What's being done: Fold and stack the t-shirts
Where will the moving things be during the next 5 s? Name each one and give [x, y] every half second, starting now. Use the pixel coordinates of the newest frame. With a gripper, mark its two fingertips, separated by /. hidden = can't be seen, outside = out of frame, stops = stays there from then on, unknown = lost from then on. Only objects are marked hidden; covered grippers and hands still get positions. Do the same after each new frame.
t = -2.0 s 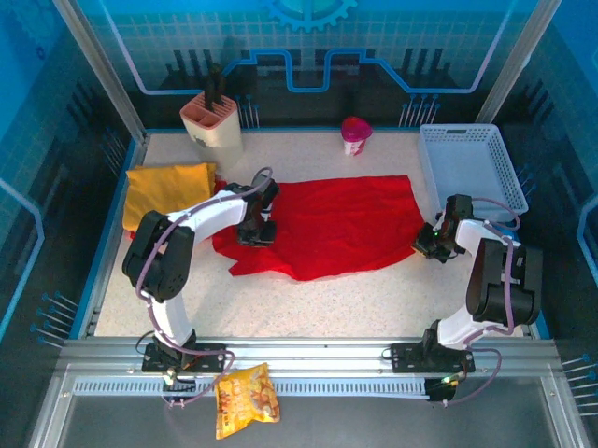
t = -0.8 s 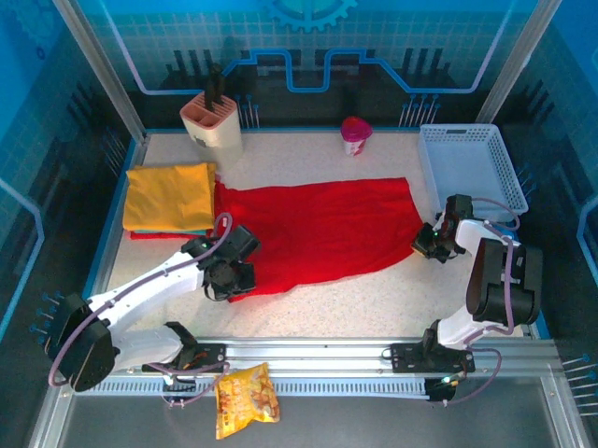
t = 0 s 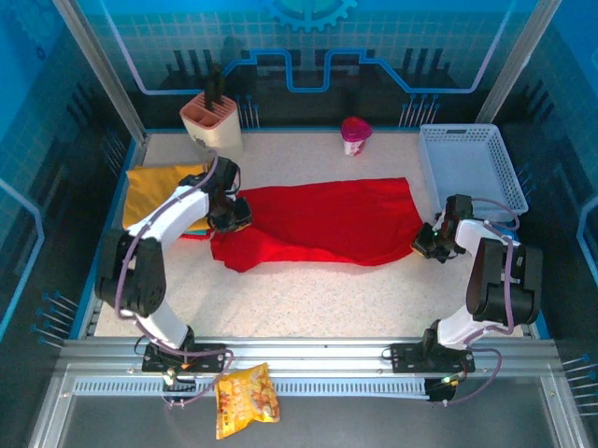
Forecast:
robot's left gripper: [231, 219]/[234, 218] [216, 236]/[232, 234] [221, 270]/[235, 269] [205, 264]/[217, 262] [211, 261]/[217, 260] [213, 248]/[213, 247] [209, 229]/[209, 229] [211, 230]/[211, 230] [211, 228]/[212, 228] [205, 227]/[205, 227] [195, 238]/[196, 238]
robot's right gripper: [418, 245]/[420, 247] [417, 245]/[419, 247] [417, 245]/[419, 247] [417, 245]/[419, 247] [417, 245]/[419, 248] [416, 239]/[427, 249] [428, 239]/[437, 247] [427, 255]/[439, 267] [430, 260]/[437, 268] [436, 253]/[436, 253] [437, 253]/[438, 253]

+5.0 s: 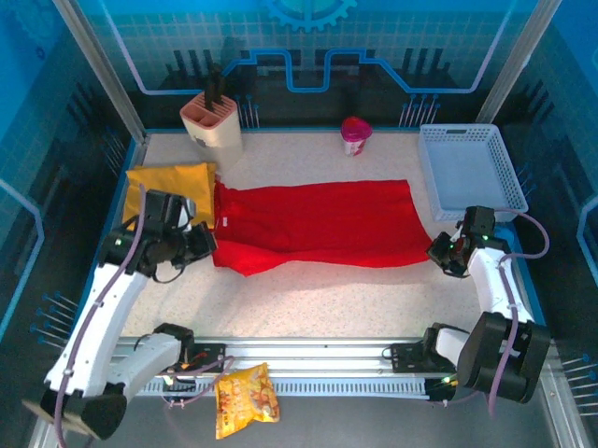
robot's left gripper: [196, 237]/[196, 237] [205, 201]/[206, 201] [206, 187]/[206, 187] [207, 182]/[207, 182] [204, 186]/[220, 186] [232, 229]/[243, 227] [229, 226]/[242, 224] [232, 225]/[242, 223] [239, 216]/[239, 216] [247, 187]/[247, 187] [257, 184]/[257, 184]
robot's right gripper: [437, 253]/[438, 253] [433, 225]/[434, 226] [423, 211]/[423, 211] [420, 213]/[421, 213] [401, 196]/[423, 211] [391, 212]/[415, 227] stops

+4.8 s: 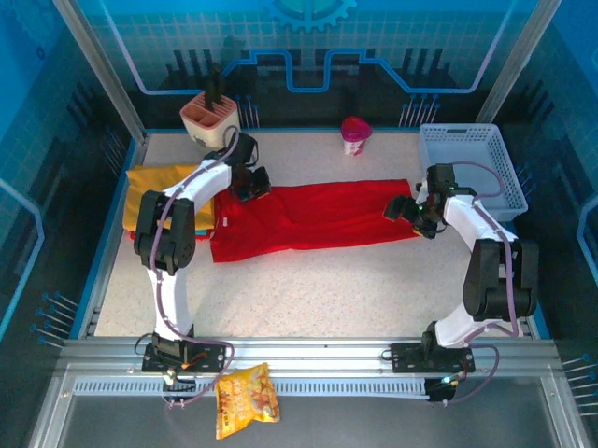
red t-shirt: [313, 217] [313, 217] [313, 217] [316, 213] [316, 216] [310, 225] [306, 230] stops
robot's left gripper: [253, 187]/[253, 187] [250, 185]/[264, 184] [240, 203]/[259, 201] [248, 205]/[260, 204] [261, 185]/[273, 185] [279, 179]/[292, 181] [248, 175]/[263, 176] [238, 199]/[252, 198] [252, 177]/[264, 175] [255, 170]/[267, 167] [237, 213]/[251, 211]
robot's right gripper: [392, 213]/[417, 227] [392, 212]/[417, 227] [373, 185]/[396, 193] [371, 197]/[384, 203] [368, 228]/[382, 235] [318, 258]/[334, 264] [319, 241]/[343, 248] [324, 246]/[345, 249] [304, 260]/[323, 265] [311, 265]/[332, 274] [335, 275]/[350, 280]

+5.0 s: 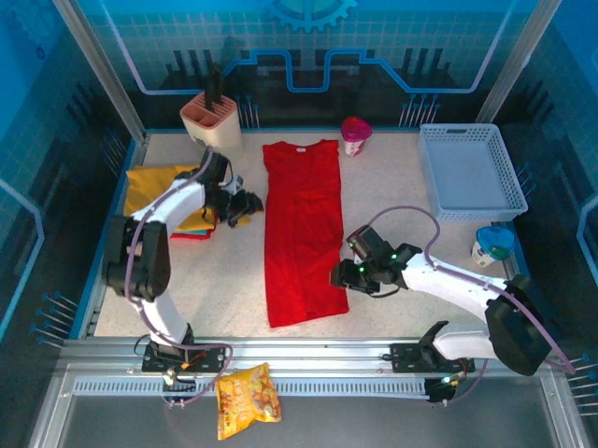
robot's left gripper: [237, 215]/[250, 212] [239, 283]/[253, 282] [242, 299]/[254, 296] [255, 306]/[264, 305] [260, 308]/[269, 307] [265, 308]/[268, 308] stops
robot's right gripper: [335, 276]/[350, 281] [341, 296]/[356, 300] [340, 299]/[354, 303] [338, 302]/[351, 306] [338, 303]/[347, 305] [342, 304]/[343, 305] [349, 316]/[357, 320] stops

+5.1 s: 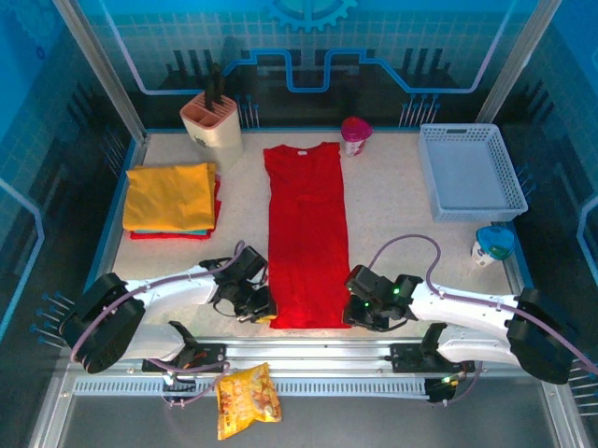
red t-shirt: [307, 236] [307, 236] [307, 234] [307, 227] [306, 220] [306, 213] [306, 205] [305, 202] stops
robot's left gripper: [264, 305]/[268, 305] [265, 304]/[268, 304] [266, 305]/[268, 304] [269, 295]/[269, 295] [269, 255]/[270, 255] [264, 228]/[264, 228] [267, 213]/[267, 213] [264, 209]/[265, 209] [255, 201]/[266, 199] [255, 207]/[269, 204] [245, 248]/[261, 246]
robot's right gripper: [346, 315]/[356, 318] [338, 314]/[348, 317] [342, 316]/[350, 319] [346, 307]/[347, 307] [346, 269]/[347, 269] [342, 226]/[342, 227] [336, 210]/[337, 210] [338, 206]/[339, 206] [332, 198]/[341, 202] [323, 200]/[346, 208] [332, 238]/[360, 246]

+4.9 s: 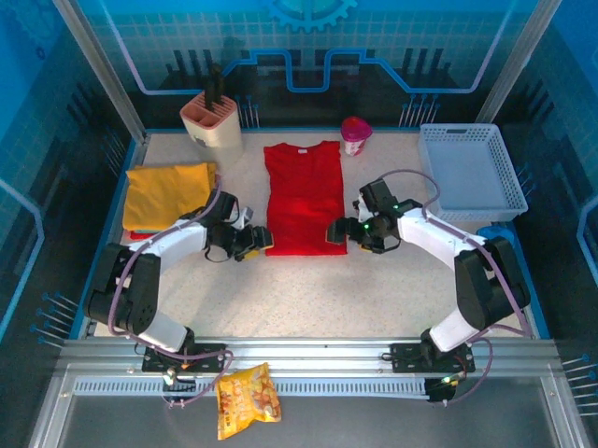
red t-shirt: [305, 200] [305, 200] [305, 200] [303, 200] [301, 200] [300, 199] [300, 199] [300, 199] [300, 200] [305, 224] [310, 248]
robot's left gripper: [246, 244]/[262, 242] [247, 249]/[262, 247] [254, 244]/[265, 242] [258, 243]/[266, 241] [256, 243]/[268, 241] [248, 253]/[267, 250] [253, 251]/[271, 242] [257, 251]/[270, 242] [261, 250]/[264, 248] [269, 259]/[269, 259] [268, 288]/[268, 288]
robot's right gripper: [332, 235]/[360, 244] [332, 245]/[352, 253] [332, 246]/[349, 254] [335, 246]/[348, 253] [336, 240]/[339, 242] [334, 234]/[335, 235] [330, 229]/[330, 230] [329, 226]/[329, 227] [334, 232]/[335, 232] [345, 250]/[345, 250] [352, 295]/[352, 295]

